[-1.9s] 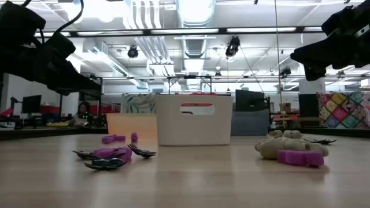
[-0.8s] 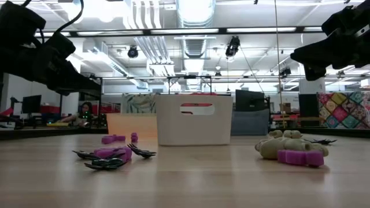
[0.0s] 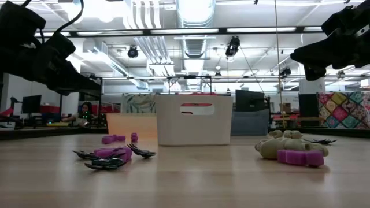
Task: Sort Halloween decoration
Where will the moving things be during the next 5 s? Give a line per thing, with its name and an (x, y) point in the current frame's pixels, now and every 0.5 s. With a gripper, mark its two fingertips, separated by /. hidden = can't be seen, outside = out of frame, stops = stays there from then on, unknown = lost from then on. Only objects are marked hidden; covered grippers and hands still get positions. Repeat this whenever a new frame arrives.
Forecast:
robot's left gripper: (100, 90)/(100, 90) (100, 90)/(100, 90) (100, 90)/(100, 90) (105, 70)/(105, 70) (102, 16)/(102, 16) (112, 23)/(112, 23) (137, 44)/(137, 44) (143, 49)/(143, 49) (140, 54)/(140, 54) (147, 25)/(147, 25) (146, 25)/(146, 25)
robot's right gripper: (294, 66)/(291, 68) (294, 66)/(291, 68) (294, 66)/(291, 68) (294, 66)/(291, 68) (290, 30)/(287, 35) (278, 59)/(278, 63) (278, 86)/(278, 90) (282, 96)/(284, 99) (285, 96)/(287, 98) (281, 103)/(284, 104) (283, 108)/(285, 109)

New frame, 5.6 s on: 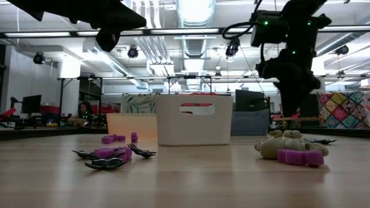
robot's right gripper: (287, 115)/(289, 115) (288, 117)/(292, 115) (292, 126)/(296, 124) (291, 133)/(295, 130) (290, 139)/(292, 137) (290, 134)/(291, 134) (284, 121)/(285, 121) (285, 117)/(284, 117) (291, 122)/(284, 118) (291, 125)/(284, 122) (296, 133)/(289, 130)

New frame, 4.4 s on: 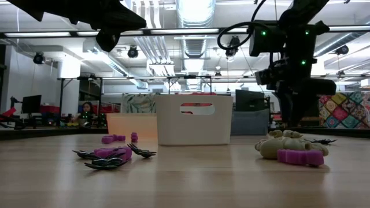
beige toy skull: (293, 136) (293, 136) (292, 136) (291, 136) (284, 133) (248, 97) (228, 102) (207, 106) (187, 111) (187, 111) hidden
robot's right gripper: (292, 124)/(285, 121) (293, 129)/(286, 125) (298, 140)/(290, 136) (294, 139)/(292, 138) (288, 134)/(288, 134) (247, 96)/(247, 96) (192, 68)/(192, 68) (188, 91)/(188, 91) (191, 110)/(191, 110) stops

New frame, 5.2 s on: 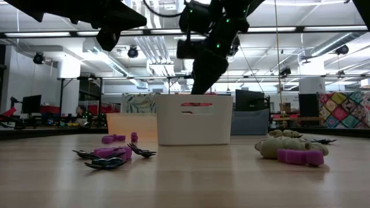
robot's left gripper: (146, 23)/(146, 23) (142, 32)/(142, 32) (124, 63)/(124, 63) (93, 108)/(93, 108) (94, 119)/(94, 119) (104, 117)/(108, 117) (102, 131)/(111, 132) (103, 138)/(110, 140) (105, 139)/(107, 139) (97, 118)/(97, 118) (95, 114)/(95, 114)
robot's right gripper: (194, 99)/(193, 99) (223, 58)/(221, 63) (263, 36)/(259, 43) (268, 40)/(265, 46) (269, 46)/(266, 51) (265, 42)/(263, 48) (264, 40)/(261, 46) (261, 37)/(258, 43) (259, 34)/(256, 41) (259, 34)/(256, 40) (259, 38)/(256, 44)

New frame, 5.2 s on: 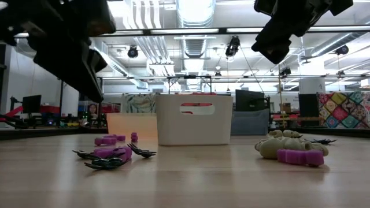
purple toy bat: (105, 141) (105, 141) (106, 141) (106, 141) (109, 129) (118, 83) (126, 71) (131, 75) (136, 81) (140, 105) hidden
robot's left gripper: (100, 100)/(100, 100) (106, 114)/(105, 114) (105, 138)/(104, 144) (101, 146)/(101, 147) (104, 135)/(104, 135) (116, 79)/(116, 79) (127, 58)/(127, 58) (130, 77)/(130, 77) (134, 81)/(134, 81) (136, 107)/(136, 107) (133, 119)/(133, 119)
robot's right gripper: (256, 42)/(253, 48) (250, 41)/(247, 47) (243, 45)/(241, 50) (242, 44)/(240, 49) (242, 43)/(240, 49) (242, 44)/(241, 50) (241, 46)/(240, 51) (243, 50)/(241, 55) stops

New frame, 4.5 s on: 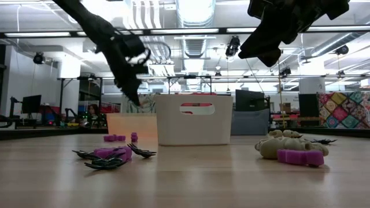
robot's left gripper: (136, 107)/(136, 107) (133, 119)/(133, 119) (132, 118)/(134, 120) (162, 87)/(163, 84) (177, 42)/(178, 40) (183, 31)/(184, 30) stops
robot's right gripper: (242, 51)/(240, 56) (242, 51)/(240, 56) (240, 52)/(239, 57) (239, 52)/(240, 57) (255, 66)/(257, 71) (292, 95)/(295, 98) (330, 110)/(334, 111) (309, 108)/(312, 108) (322, 109)/(319, 110) (323, 112)/(314, 112) (332, 130)/(321, 128)

